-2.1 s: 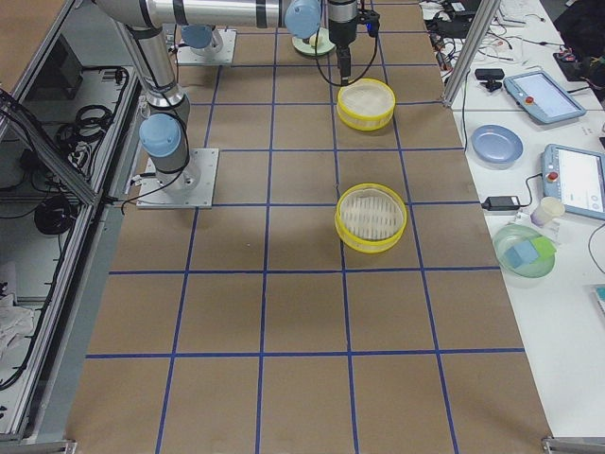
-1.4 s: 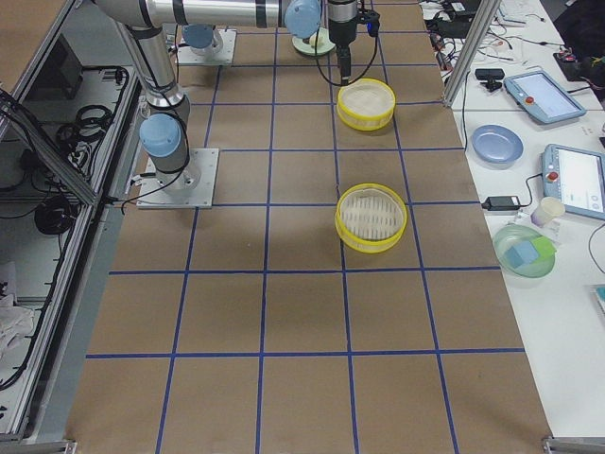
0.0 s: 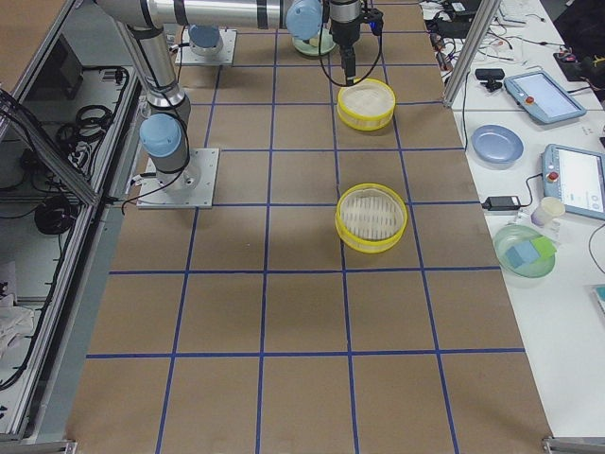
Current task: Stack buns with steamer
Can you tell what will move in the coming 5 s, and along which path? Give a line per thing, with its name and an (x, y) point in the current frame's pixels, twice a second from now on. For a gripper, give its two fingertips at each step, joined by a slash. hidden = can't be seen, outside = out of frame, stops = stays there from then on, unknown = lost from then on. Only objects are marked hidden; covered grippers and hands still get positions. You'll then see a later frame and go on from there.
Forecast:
yellow slatted steamer tray: (371, 218) (371, 218) (371, 218) (371, 218) (371, 217) (371, 215) (372, 213) (373, 203) (376, 163) (379, 122) (380, 97)
white bun: hidden (328, 39) (331, 36) (336, 32) (341, 28) (350, 48) (359, 67) (366, 82) hidden hidden hidden
robot's left gripper: (326, 24)/(331, 34) (320, 30)/(325, 40) (318, 38)/(319, 41) (324, 34)/(325, 34) (344, 24)/(344, 24) (366, 38)/(366, 38) (372, 59)/(372, 59) (368, 78)/(368, 78) (365, 67)/(375, 69) (361, 50)/(373, 53) (342, 32)/(349, 43)
robot's right gripper: (346, 70)/(349, 86) (366, 101)/(374, 120) (394, 184)/(407, 206) (392, 220)/(403, 242) (382, 232)/(390, 253) (379, 238)/(384, 250) (381, 243)/(382, 245) (383, 231)/(383, 232) (379, 185)/(380, 187) (381, 142)/(381, 144) (380, 120)/(380, 122)

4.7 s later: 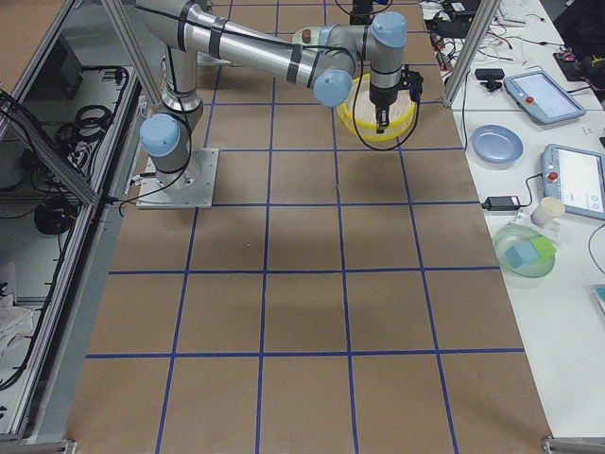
yellow slatted steamer tray: (380, 109) (380, 90) (377, 86) (374, 84) (373, 86) (371, 88) stops
brown bun: (306, 36) hidden hidden hidden hidden hidden hidden hidden hidden hidden (371, 60)
robot's left gripper: (356, 41)/(367, 47) (334, 30)/(340, 42) (316, 30)/(320, 42) (306, 31)/(309, 43) (304, 33)/(306, 44) (308, 33)/(310, 40) (320, 28)/(321, 30) (339, 22)/(340, 24) (361, 28)/(363, 29) (373, 45)/(375, 44) (374, 58)/(379, 57)
robot's right gripper: (380, 130)/(381, 132) (379, 113)/(379, 114) (368, 101)/(368, 102) (371, 104)/(371, 105) (372, 109)/(372, 110) (368, 109)/(368, 110) (366, 108)/(366, 109) (366, 104)/(364, 112) (367, 82)/(365, 100) (350, 66)/(352, 86) (338, 58)/(340, 79)

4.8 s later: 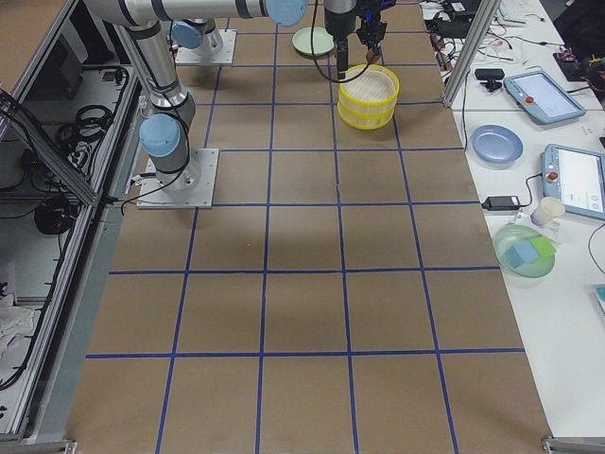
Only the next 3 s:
brown bun: (372, 56) (368, 68) (363, 80) (364, 83) stops
robot's left gripper: (374, 56)/(377, 55) (372, 56)/(385, 53) (371, 43)/(383, 43) (357, 0)/(364, 11) outside outside outside

